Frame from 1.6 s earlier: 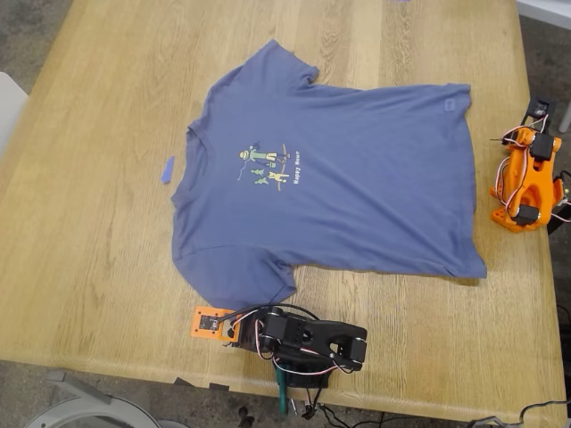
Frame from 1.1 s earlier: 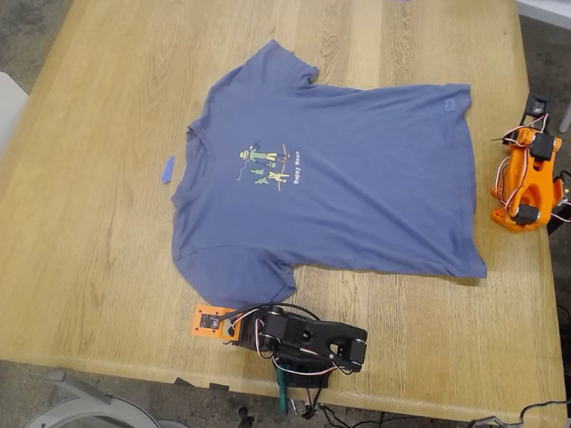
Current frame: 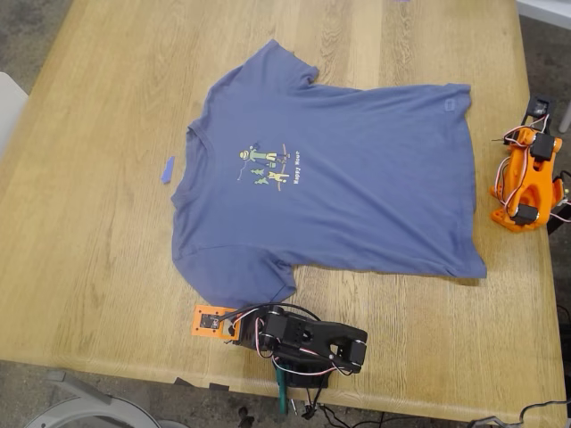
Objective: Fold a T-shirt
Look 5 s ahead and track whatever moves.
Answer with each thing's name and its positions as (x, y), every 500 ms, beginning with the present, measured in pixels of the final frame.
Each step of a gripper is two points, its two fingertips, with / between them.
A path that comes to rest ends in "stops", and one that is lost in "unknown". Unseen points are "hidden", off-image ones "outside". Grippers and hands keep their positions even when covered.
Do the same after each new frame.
left gripper: (228, 342)/(227, 333) (228, 344)/(227, 333) (228, 345)/(227, 333) (219, 360)/(219, 325) (223, 364)/(220, 312) (213, 346)/(217, 289) (204, 319)/(217, 258) (198, 296)/(216, 239) (192, 275)/(214, 226) (187, 254)/(212, 214) (179, 243)/(207, 206)
right gripper: (503, 140)/(509, 136) (503, 140)/(509, 136) (503, 140)/(509, 136) (494, 134)/(508, 135) (473, 123)/(504, 126) (472, 128)/(505, 125) (466, 120)/(495, 104) (446, 133)/(467, 110) (415, 159)/(427, 133) (385, 186)/(387, 156) (363, 204)/(361, 174)

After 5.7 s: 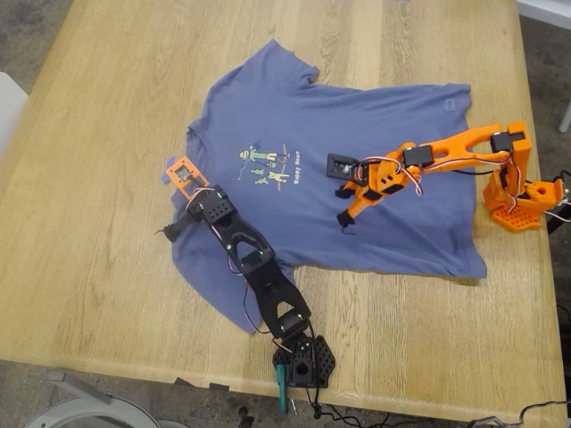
blue T-shirt: (319, 180) (319, 180) (319, 180) (319, 181) (319, 182) (319, 182) (321, 182) (325, 182) (329, 181) (332, 181) (337, 177)
left gripper: (165, 235)/(197, 201) (163, 231)/(194, 201) (171, 225)/(193, 202) (179, 220)/(190, 205) (182, 216)/(188, 207) (186, 211)/(190, 205) (195, 204)/(199, 200) (209, 197)/(213, 193) (220, 187)/(225, 184) (229, 176)/(234, 173) (247, 165)/(252, 163)
right gripper: (340, 223)/(337, 193) (338, 220)/(335, 192) (340, 221)/(338, 194) (340, 221)/(339, 195) (341, 221)/(341, 196) (339, 222)/(340, 199) (335, 224)/(337, 201) (330, 226)/(334, 205) (332, 225)/(335, 208) (338, 223)/(339, 211) (341, 211)/(341, 203)

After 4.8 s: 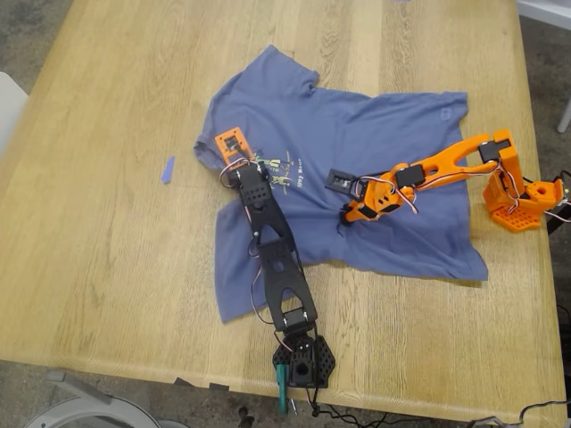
blue T-shirt: (335, 180) (341, 173) (347, 166) (355, 160) (364, 154) (373, 148) (376, 152) stops
left gripper: (235, 169)/(240, 167) (265, 159)/(271, 157) (296, 149)/(302, 148) (334, 151)/(340, 151) (379, 161)/(384, 163) (423, 171)/(428, 175) (432, 193)/(437, 198) (418, 192)/(424, 197) (413, 192)/(421, 198) (421, 200)/(429, 207) (418, 195)/(427, 201)
right gripper: (342, 221)/(342, 213) (340, 195)/(340, 188) (339, 168)/(339, 163) (342, 149)/(342, 145) (347, 134)/(347, 130) (353, 119)/(353, 115) (363, 119)/(363, 115) (370, 121)/(370, 117) stops

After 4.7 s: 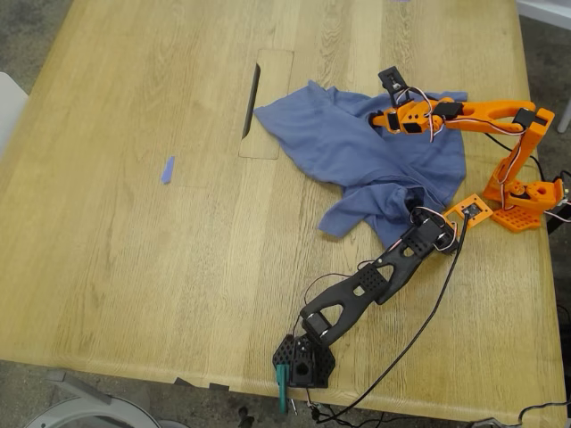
blue T-shirt: (378, 155) (377, 153) (375, 151) (371, 149) (366, 147) (362, 145) (359, 138) (357, 132) (358, 128) (359, 127) (379, 125)
left gripper: (420, 202)/(428, 208) (417, 191)/(426, 197) (411, 183)/(420, 188) (397, 174)/(405, 179) (382, 166)/(390, 170) (368, 158)/(376, 161) (358, 143)/(366, 147) (351, 130)/(359, 133) (344, 121)/(352, 125) (342, 104)/(351, 108) (340, 92)/(350, 95)
right gripper: (369, 121)/(369, 117) (368, 122)/(368, 118) (368, 123)/(368, 119) (371, 122)/(371, 118) (374, 122)/(375, 117) (377, 121)/(378, 117) (385, 108)/(386, 103) (392, 94)/(394, 89) (399, 77)/(401, 71) (404, 55)/(407, 49) (425, 37)/(428, 31)

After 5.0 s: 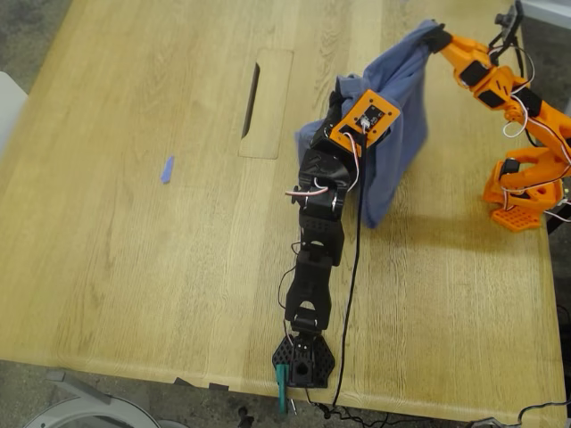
blue T-shirt: (379, 125) (404, 123) (428, 121) (444, 118) (450, 116) (461, 128) (478, 148) (482, 167) (461, 179) (444, 185) (433, 191)
left gripper: (340, 92)/(350, 95) (365, 92)/(375, 96) (390, 92)/(400, 97) (411, 94)/(422, 99) (417, 94)/(429, 99) (434, 108)/(445, 114) (463, 133)/(473, 140) (477, 156)/(487, 165) (459, 169)/(468, 178) (433, 164)/(442, 171) (412, 162)/(420, 168)
right gripper: (425, 37)/(428, 31) (460, 29)/(464, 23) (495, 20)/(500, 15) (522, 14)/(527, 8) (535, 6)/(540, 2) (544, 13)/(549, 9) (555, 31)/(559, 25) (546, 52)/(550, 45) (520, 74)/(523, 66) (509, 84)/(512, 76) (493, 93)/(495, 86)

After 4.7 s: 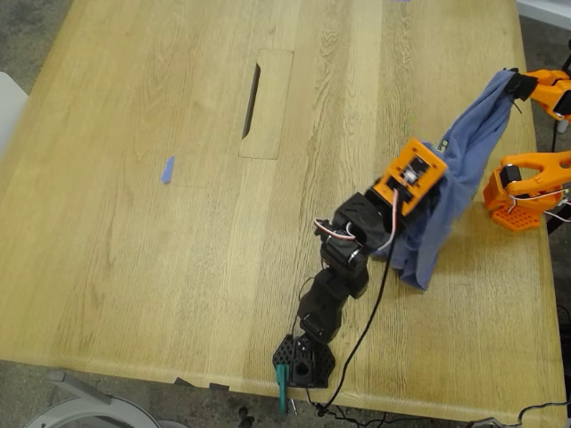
blue T-shirt: (439, 187) (429, 194) (418, 201) (408, 208) (401, 205) (394, 200) (386, 195) (378, 192) (364, 182) (353, 171) (346, 162)
left gripper: (423, 158)/(432, 165) (404, 164)/(413, 170) (385, 170)/(394, 174) (367, 177)/(375, 179) (343, 177)/(351, 179) (324, 173)/(332, 174) (307, 166)/(315, 167) (292, 161)/(300, 162) (277, 152)/(285, 151) (267, 142)/(275, 142) (261, 133)/(269, 133)
right gripper: (508, 86)/(510, 78) (483, 99)/(485, 91) (459, 112)/(460, 105) (434, 125)/(435, 119) (411, 123)/(413, 116) (395, 116)/(397, 110) (381, 110)/(383, 104) (365, 105)/(368, 100) (353, 99)/(356, 93) (344, 89)/(346, 84) (336, 79)/(339, 74)

